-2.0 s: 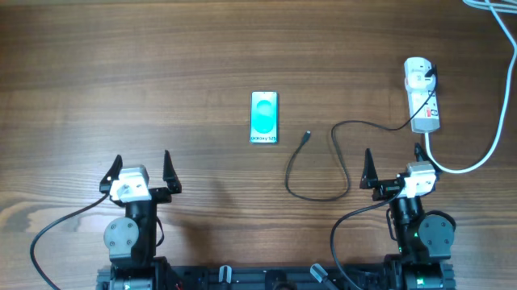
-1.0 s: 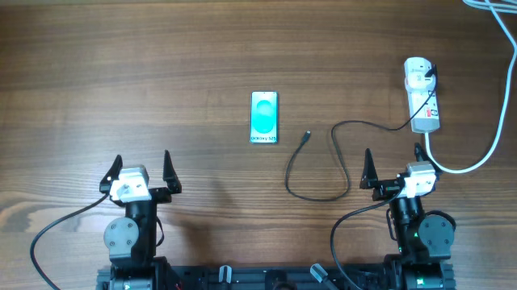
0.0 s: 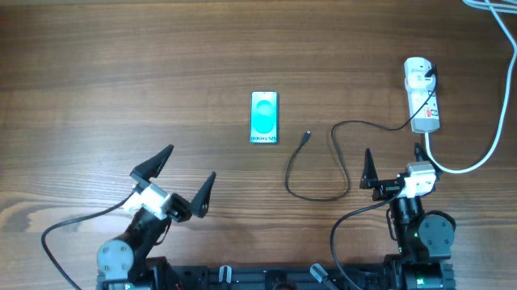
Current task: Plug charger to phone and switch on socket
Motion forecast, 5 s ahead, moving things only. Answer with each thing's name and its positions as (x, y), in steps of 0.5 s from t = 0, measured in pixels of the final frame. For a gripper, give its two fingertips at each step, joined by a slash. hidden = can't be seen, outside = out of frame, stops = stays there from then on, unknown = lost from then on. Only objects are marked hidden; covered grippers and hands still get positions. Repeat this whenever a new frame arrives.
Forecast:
robot's left gripper: (172, 145)/(212, 171) (146, 133)/(191, 147) (199, 120)/(232, 127) (251, 113)/(296, 112) (248, 111)/(290, 108) (249, 112)/(286, 110) (247, 117)/(283, 115) (249, 115)/(285, 113) (249, 114)/(284, 113) (248, 113)/(284, 113) (247, 118)/(282, 118)

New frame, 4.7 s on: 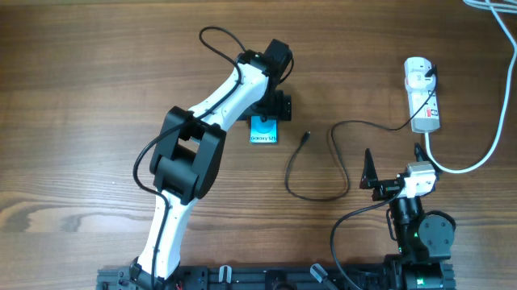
blue-screen Galaxy phone: (264, 117) (264, 117) (264, 117) (264, 117) (263, 117) (262, 119) (266, 121) (282, 113) (269, 94) (258, 85) (248, 80)
robot's left gripper: (247, 118)/(282, 119) (247, 117)/(282, 118) (248, 117)/(282, 118) (247, 118)/(280, 120) (250, 119)/(277, 120) (250, 119)/(276, 120) (249, 122)/(277, 123) (274, 124)/(299, 113) (264, 104)/(276, 80) (247, 95)/(253, 67) (239, 92)/(242, 61)

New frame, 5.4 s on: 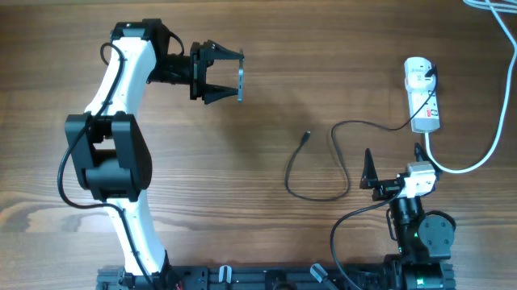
robot's left gripper: (240, 89)/(242, 58) (241, 88)/(242, 57) (241, 88)/(242, 57) (241, 88)/(242, 57) (241, 88)/(242, 57) (241, 88)/(242, 56) (241, 88)/(242, 56) (241, 87)/(242, 56) (241, 87)/(242, 56) (245, 91)/(247, 60) (250, 94)/(254, 64)
robot's right gripper: (368, 150)/(414, 145) (368, 150)/(414, 145) (368, 150)/(414, 145) (368, 150)/(413, 145) (362, 151)/(362, 156) (351, 160)/(366, 155) (340, 146)/(369, 150) (338, 129)/(369, 139) (285, 131)/(333, 131) (240, 109)/(283, 106) (235, 94)/(274, 95)

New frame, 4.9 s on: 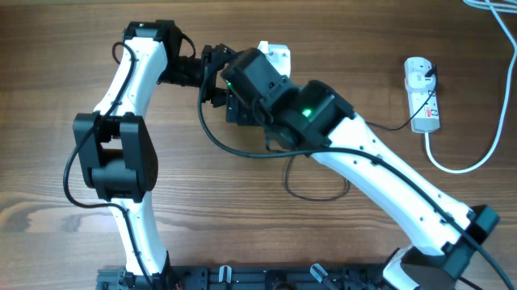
blue-screen Galaxy phone: hidden hidden hidden hidden hidden hidden hidden hidden (273, 81) (268, 81) (262, 82)
robot's right gripper: (236, 97)/(279, 98) (241, 88)/(274, 90) (242, 86)/(267, 88) (245, 87)/(259, 88) (248, 87)/(255, 87) (250, 87)/(253, 87) (255, 86)/(256, 86) (266, 85)/(267, 86) (276, 82)/(276, 83) (267, 84)/(267, 85) (259, 87)/(259, 88)

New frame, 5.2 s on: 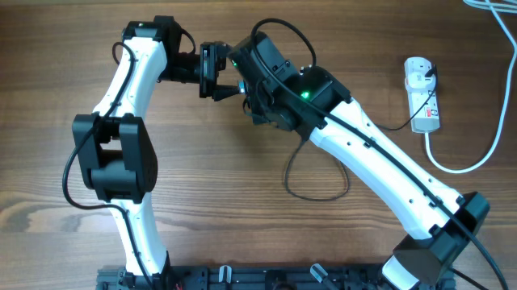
blue-screen Galaxy phone: (260, 83) (258, 81) (257, 78) (257, 76) (252, 77) (227, 78) (182, 75) (179, 80) stops
robot's left gripper: (251, 87)/(253, 58) (252, 83)/(253, 62) (252, 79)/(253, 66) (252, 76)/(252, 70) (252, 73)/(252, 71) (241, 80)/(241, 79) (177, 75)/(178, 74) (172, 80)/(173, 80) stops
robot's right gripper: (255, 85)/(255, 87) (253, 81)/(253, 83) (251, 78)/(251, 79) (250, 76)/(251, 77) (242, 50)/(257, 89) (334, 78)/(377, 97) (305, 130)/(341, 143) (296, 136)/(318, 145) (299, 140)/(314, 147) (301, 144)/(311, 148) (301, 144)/(309, 148)

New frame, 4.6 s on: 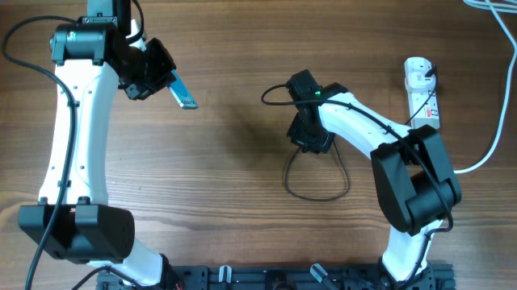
blue-screen Galaxy phone: (177, 84) (177, 84) (177, 83) (177, 83) (209, 48) (244, 68) (246, 69) (250, 68) (254, 68) stops
black charger cable: (337, 147) (337, 147) (337, 147) (337, 147) (331, 150) (325, 150) stops
robot's left gripper: (172, 80)/(173, 80) (172, 80)/(173, 79) (172, 80)/(173, 79) (172, 80)/(173, 79) (212, 48)/(212, 48) (245, 70)/(246, 69) (248, 71)/(249, 71) (252, 71)/(253, 71) (256, 70)/(257, 70) stops
robot's right gripper: (302, 144)/(310, 148) (300, 145)/(308, 148) (301, 144)/(306, 147) (303, 144)/(303, 144) (270, 146)/(270, 146) (255, 140)/(255, 139) (251, 138)/(252, 138) (252, 136)/(252, 136) (257, 137)/(257, 137) (260, 133)/(260, 133) (258, 133)/(259, 133)

